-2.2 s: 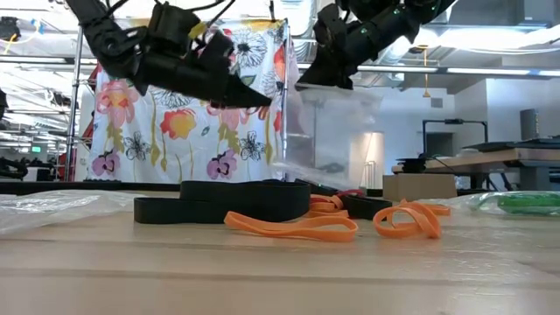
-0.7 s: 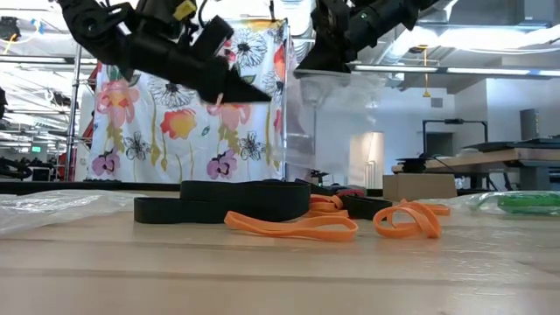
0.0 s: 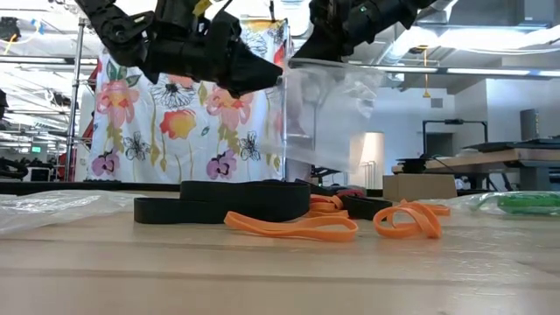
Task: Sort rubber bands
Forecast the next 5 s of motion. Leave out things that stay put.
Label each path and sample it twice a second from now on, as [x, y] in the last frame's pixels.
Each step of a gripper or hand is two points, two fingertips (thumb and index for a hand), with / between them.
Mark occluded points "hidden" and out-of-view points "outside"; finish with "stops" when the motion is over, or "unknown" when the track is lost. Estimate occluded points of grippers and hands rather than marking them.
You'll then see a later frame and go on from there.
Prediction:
clear plastic zip bag: [326, 116] [318, 108] [311, 106] [305, 106] [291, 116] [286, 118] [282, 114] [277, 108] [289, 116] [299, 116] [287, 74]
robot's left gripper: [282, 82]/[282, 73] [284, 85]/[283, 76] [284, 77]/[284, 77] [281, 72]/[281, 72] [272, 78]/[272, 78] [264, 87]/[264, 87] [261, 80]/[261, 80] [261, 80]/[261, 79] [247, 81]/[245, 76] [259, 65]/[260, 62] [264, 95]/[256, 84]
robot's right gripper: [290, 63]/[290, 63] [284, 53]/[284, 53] [285, 54]/[285, 55] [287, 57]/[283, 56] [280, 68]/[273, 61] [270, 68]/[262, 60] [268, 64]/[262, 58] [264, 60]/[264, 60] [281, 70]/[281, 70] [280, 69]/[280, 69] [270, 49]/[270, 49]

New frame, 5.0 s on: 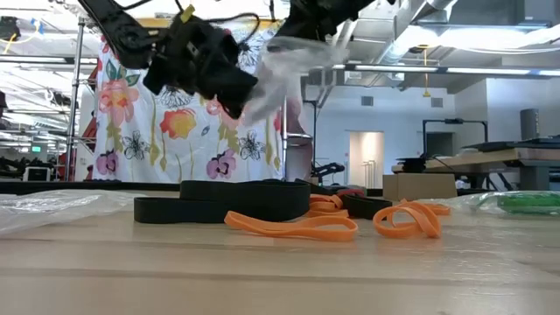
clear plastic zip bag: [287, 74] [281, 77] [272, 75] [263, 68] [260, 65] [259, 64] [264, 69] [267, 98] [248, 158] [239, 181] [245, 182]
human hand: outside outside outside outside outside outside outside outside [507, 140]/[500, 138] [525, 138]/[517, 136] [527, 155]/[520, 156]
robot's left gripper: [264, 95]/[256, 84] [251, 99]/[247, 95] [234, 64]/[234, 63] [222, 50]/[222, 50] [215, 40]/[215, 40] [216, 40]/[216, 40] [229, 52]/[227, 50] [241, 49]/[233, 39] [232, 78]/[226, 69] [219, 173]/[214, 160] [220, 211]/[218, 209]
robot's right gripper: [270, 49]/[270, 49] [270, 50]/[270, 50] [268, 43]/[266, 45] [269, 43]/[261, 34] [267, 38]/[261, 32] [265, 35]/[262, 30] [266, 36]/[265, 36] [288, 60]/[288, 60] [301, 63]/[301, 63] [319, 84]/[319, 84] [324, 101]/[324, 101]

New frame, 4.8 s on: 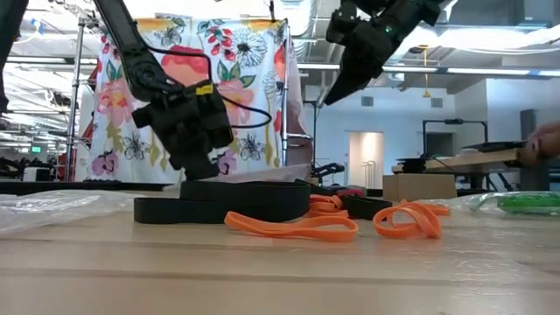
clear plastic zip bag: [245, 179] [245, 186] [245, 186] [245, 186] [244, 184] [246, 169] [245, 155] [246, 148] [251, 144] stops
human hand: [530, 157]/[522, 159] [523, 152]/[517, 152] [530, 148]/[523, 144] [532, 142]/[523, 140] [541, 136]/[534, 134] [544, 129]/[538, 125] outside outside [435, 150]/[428, 151] [445, 134]/[439, 133] [466, 118]/[458, 115]
robot's left gripper: [219, 200]/[214, 188] [237, 181]/[236, 181] [237, 160]/[233, 160] [245, 169]/[245, 170] [234, 207]/[235, 208] [243, 172]/[243, 172] [244, 129]/[244, 129] [247, 116]/[247, 116] [253, 109]/[253, 109] stops
robot's right gripper: [327, 103]/[327, 103] [323, 99]/[323, 99] [324, 100]/[324, 100] [323, 99]/[323, 99] [324, 100]/[324, 100] [323, 107]/[323, 107] [266, 91]/[268, 95] [268, 100]/[275, 110] [264, 100]/[270, 108] [259, 93]/[264, 102] [265, 106]/[271, 112]

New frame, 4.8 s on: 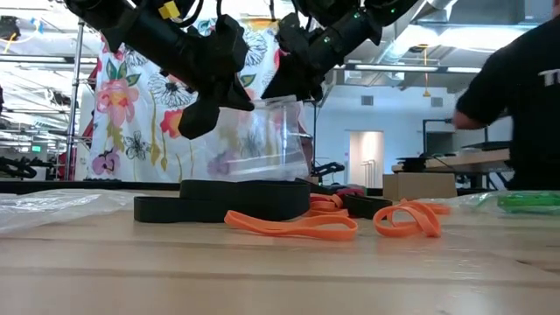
clear plastic zip bag: [254, 142] [253, 143] [251, 145] [254, 147] [256, 146] [253, 145] [251, 145] [267, 143] [283, 143] [293, 143] [300, 140]
human hand: [453, 122]/[447, 121] [477, 121]/[468, 118] [469, 132]/[461, 132] [472, 60]/[472, 48] [515, 45]/[520, 33] outside outside outside outside outside outside
robot's left gripper: [253, 109]/[253, 109] [253, 109]/[253, 109] [254, 109]/[254, 109] [260, 112]/[260, 112] [258, 119]/[258, 119] [263, 120]/[263, 120] [259, 115]/[260, 122] [237, 75]/[242, 89] [241, 117]/[240, 112] [253, 170]/[254, 176] [257, 182]/[255, 187]
robot's right gripper: [263, 100]/[269, 107] [263, 102]/[269, 108] [273, 114]/[279, 119] [281, 120]/[281, 120] [271, 107]/[271, 107] [269, 100]/[269, 100] [272, 104]/[272, 104] [284, 100]/[284, 100] [317, 110]/[317, 110] [323, 102]/[323, 102] [324, 102]/[324, 102]

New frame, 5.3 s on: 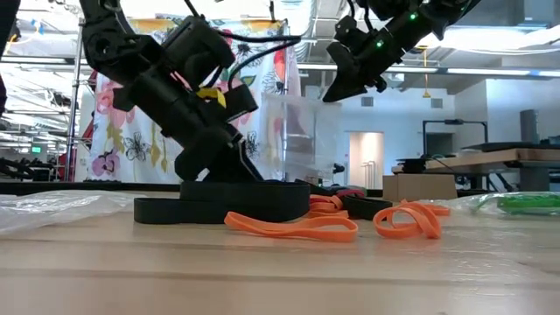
small orange rubber band: hidden hidden [272, 145] hidden hidden hidden hidden hidden [235, 118] [284, 68] [297, 100]
robot's left gripper: [265, 191]/[264, 198] [258, 200]/[257, 203] [269, 150]/[269, 150] [249, 85]/[249, 85] [210, 129]/[211, 130] [218, 177]/[220, 179] [202, 194]/[210, 196] [200, 197]/[200, 197] [248, 70]/[248, 70] [300, 63]/[300, 63] [304, 96]/[304, 96]

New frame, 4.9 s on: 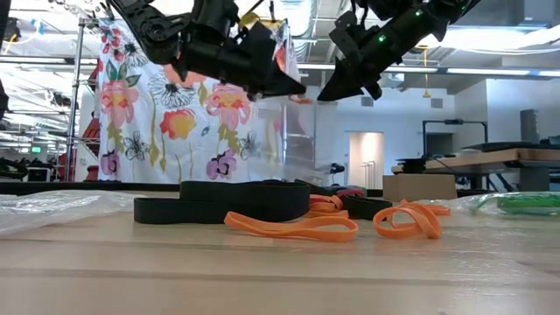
clear plastic zip bag: [296, 139] [304, 128] [322, 115] [323, 112] [322, 110] [321, 108] [307, 112] [303, 118] [316, 135] [330, 131] [344, 125]
small orange rubber band: [298, 98] [293, 107] [294, 97] [293, 94] [291, 92] [290, 90] [297, 104] [302, 112] [315, 132] [323, 132] hidden
robot's left gripper: [305, 93]/[305, 93] [297, 111]/[297, 111] [300, 104]/[300, 104] [288, 108]/[289, 107] [290, 100]/[293, 97] [285, 90]/[293, 84] [277, 80]/[283, 75] [227, 98]/[229, 93] [246, 138]/[249, 135] [284, 126]/[285, 119] [357, 98]/[359, 96]
robot's right gripper: [318, 101]/[318, 101] [313, 93]/[313, 93] [310, 88]/[310, 88] [304, 75]/[304, 75] [305, 78]/[305, 78] [306, 80]/[306, 80] [315, 79]/[315, 79] [324, 85]/[324, 85] [335, 94]/[335, 94] [342, 88]/[342, 88] [354, 87]/[354, 87]

